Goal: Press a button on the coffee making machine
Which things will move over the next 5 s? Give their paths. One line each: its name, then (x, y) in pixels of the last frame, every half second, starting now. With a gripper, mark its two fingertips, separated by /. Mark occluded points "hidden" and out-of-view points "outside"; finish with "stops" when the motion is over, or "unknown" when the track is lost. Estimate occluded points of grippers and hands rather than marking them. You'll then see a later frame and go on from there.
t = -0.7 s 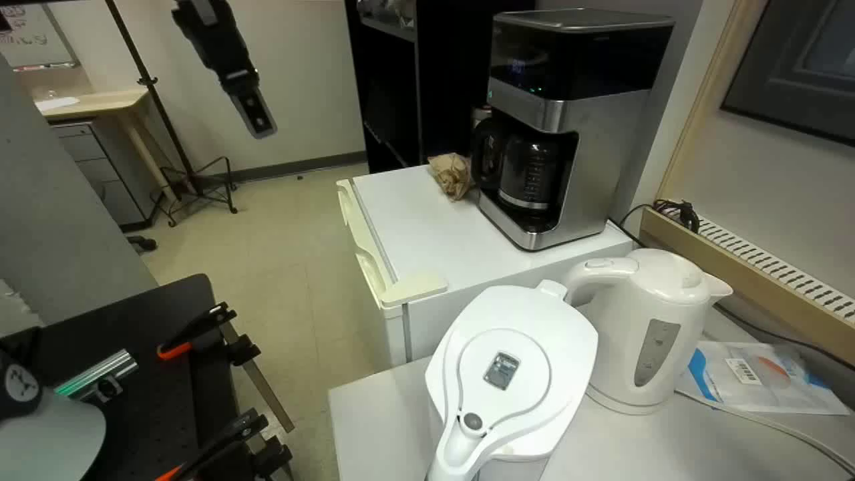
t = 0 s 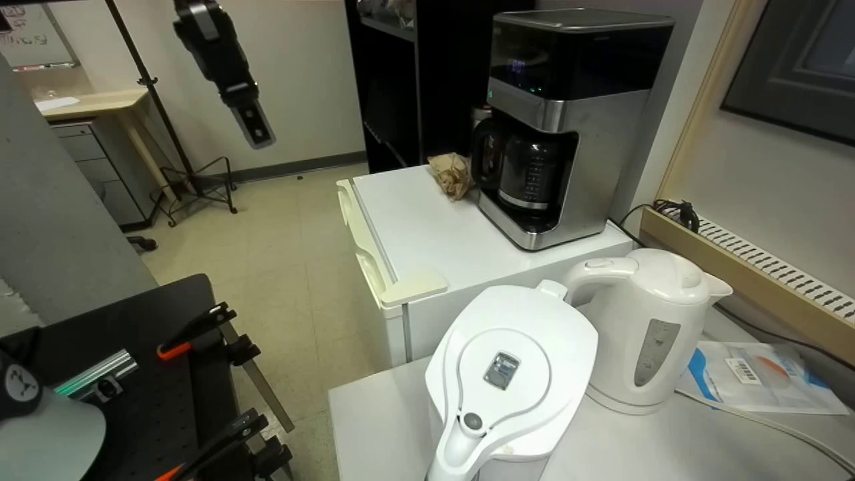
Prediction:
gripper: (268, 145)/(254, 122) (272, 135)/(257, 114) (294, 129)/(274, 112) (347, 113)/(316, 114) (402, 109)/(379, 117) (436, 96)/(435, 96) (473, 92)/(472, 92) (496, 98)/(494, 99) (507, 101)/(506, 101) (522, 103)/(520, 104) (528, 108)/(527, 108)

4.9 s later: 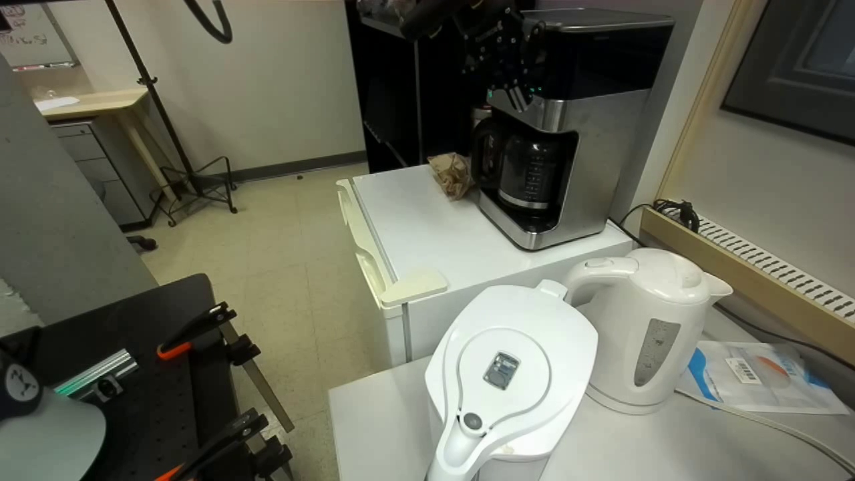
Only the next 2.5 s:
gripper: (528, 108)/(526, 108) (530, 107)/(528, 108) (528, 106)/(527, 107) (505, 101)/(503, 102) (483, 106)/(482, 107) (471, 106)/(469, 107)

